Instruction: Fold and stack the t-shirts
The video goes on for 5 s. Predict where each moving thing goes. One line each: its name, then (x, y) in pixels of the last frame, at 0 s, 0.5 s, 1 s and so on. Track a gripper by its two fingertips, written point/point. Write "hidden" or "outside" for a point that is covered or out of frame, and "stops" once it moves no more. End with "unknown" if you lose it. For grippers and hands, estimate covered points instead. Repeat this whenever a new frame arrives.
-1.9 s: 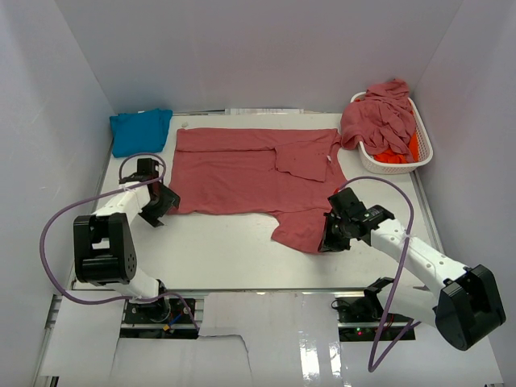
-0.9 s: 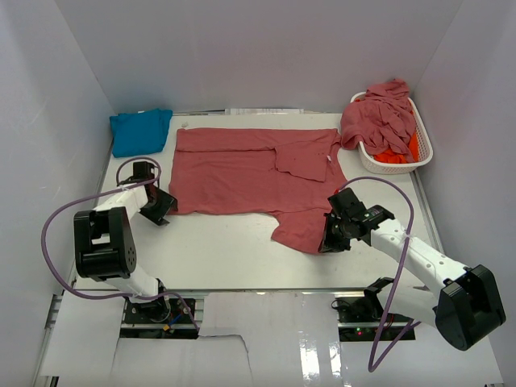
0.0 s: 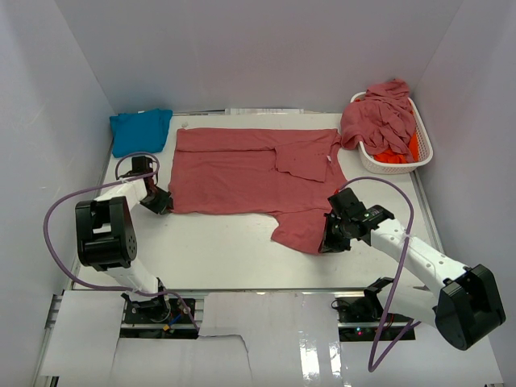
salmon red t-shirt: (261, 178) (260, 177) (260, 175) (259, 173) (257, 169) (257, 167) (257, 164) (258, 161) (258, 160) (256, 162) (255, 164)
robot's left gripper: (170, 211)/(171, 208) (171, 209)/(171, 209) (169, 202)/(169, 202) (169, 197)/(169, 197) (170, 198)/(170, 198) (169, 189)/(169, 189) (170, 186)/(170, 186) (171, 173)/(171, 173) (171, 170)/(171, 170) (173, 200)/(173, 200) (170, 201)/(170, 201)
robot's right gripper: (320, 251)/(320, 251) (316, 233)/(316, 233) (322, 219)/(322, 219) (322, 201)/(322, 201) (326, 173)/(326, 173) (323, 167)/(323, 167) (323, 155)/(323, 155) (325, 146)/(325, 146) (324, 142)/(324, 142) (322, 160)/(322, 160) (317, 182)/(317, 182)

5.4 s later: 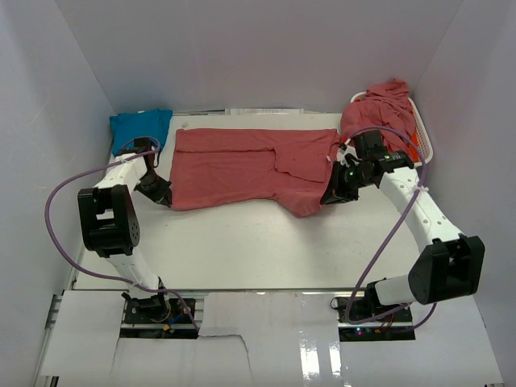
robot's left gripper: (169, 205)/(169, 205) (169, 208)/(169, 208) (169, 212)/(169, 212) (169, 212)/(169, 212) (166, 212)/(171, 206) (164, 221)/(169, 215) (163, 222)/(168, 216) (164, 222)/(168, 217) (166, 222)/(168, 219) (167, 219)/(167, 219) (164, 204)/(164, 204)
robot's right gripper: (321, 202)/(321, 202) (327, 221)/(327, 221) (326, 212)/(326, 212) (325, 209)/(325, 209) (324, 206)/(324, 206) (324, 206)/(324, 206) (324, 206)/(324, 206) (323, 206)/(323, 206) (322, 199)/(322, 199) (321, 197)/(321, 197) (318, 177)/(318, 177)

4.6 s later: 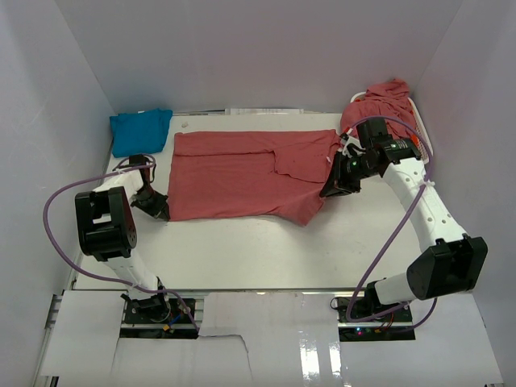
salmon red t-shirt: (255, 174) (254, 170) (254, 166) (254, 163) (254, 163) (255, 162) stops
robot's left gripper: (167, 219)/(167, 219) (164, 204)/(164, 204) (163, 191)/(163, 191) (163, 181)/(163, 181) (164, 175)/(164, 175) (167, 168)/(167, 168) (165, 166)/(165, 166) (166, 164)/(166, 164) (166, 160)/(166, 160) (168, 157)/(168, 157) (169, 152)/(169, 152)
robot's right gripper: (321, 195)/(321, 195) (318, 177)/(318, 177) (322, 166)/(322, 166) (320, 159)/(320, 159) (321, 152)/(321, 152) (325, 142)/(325, 142) (332, 137)/(332, 137) (332, 134)/(332, 134) (329, 136)/(329, 136) (333, 136)/(333, 136) (332, 133)/(332, 133)

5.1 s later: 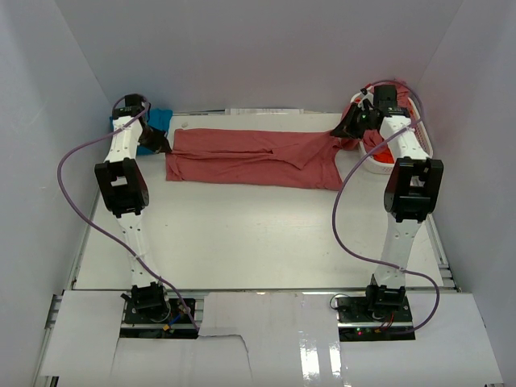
robot's left gripper: (169, 151)/(169, 151) (172, 150)/(172, 150) (173, 154)/(173, 154) (172, 160)/(175, 153) (165, 151)/(174, 131) (163, 158)/(176, 138) (167, 184)/(185, 168) (161, 184)/(180, 168) (161, 183)/(181, 168) (163, 187)/(185, 177) (161, 184)/(174, 180)
robot's right gripper: (332, 134)/(332, 134) (329, 140)/(329, 140) (331, 141)/(331, 141) (328, 136)/(334, 141) (330, 134)/(339, 140) (332, 157)/(342, 163) (331, 180)/(340, 186) (333, 181)/(343, 186) (333, 181)/(340, 184) (336, 183)/(336, 183) (336, 182)/(336, 182)

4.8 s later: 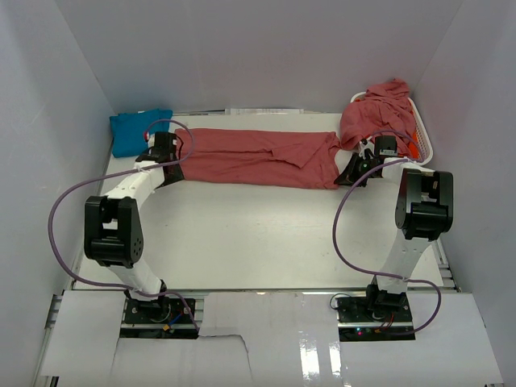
robot's left gripper: (160, 184)/(175, 180) (166, 179)/(179, 175) (173, 176)/(184, 173) (177, 176)/(186, 173) (177, 175)/(182, 173) (178, 175)/(178, 175) (171, 185)/(171, 185) (162, 183)/(162, 183) (159, 174)/(159, 174) (147, 187)/(167, 180) (137, 187)/(158, 177)

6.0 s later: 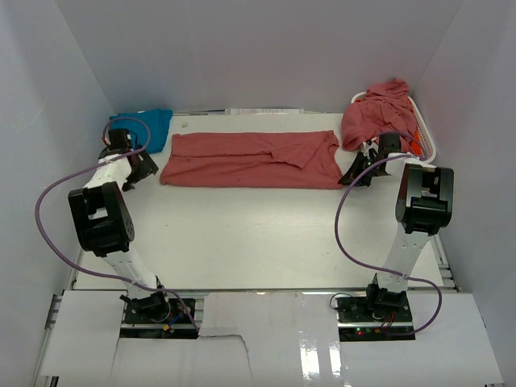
salmon red t-shirt: (253, 160) (256, 162) (259, 164) (259, 164) (259, 164) (261, 164) (261, 171) (261, 186) (260, 195) (259, 202) (259, 202)
robot's left gripper: (134, 186)/(153, 174) (147, 169)/(162, 154) (159, 166)/(175, 153) (164, 177)/(181, 166) (167, 183)/(180, 176) (175, 177)/(175, 177) (175, 186)/(175, 186) (174, 210)/(174, 210) (168, 224)/(168, 223) (155, 224)/(172, 214) (148, 200)/(165, 190)
robot's right gripper: (340, 183)/(340, 183) (342, 186)/(342, 186) (345, 190)/(345, 190) (345, 190)/(345, 190) (345, 190)/(345, 190) (346, 190)/(346, 190) (348, 194)/(348, 194) (348, 211)/(348, 211) (351, 226)/(351, 226) (350, 226)/(357, 229) (353, 200)/(364, 205)

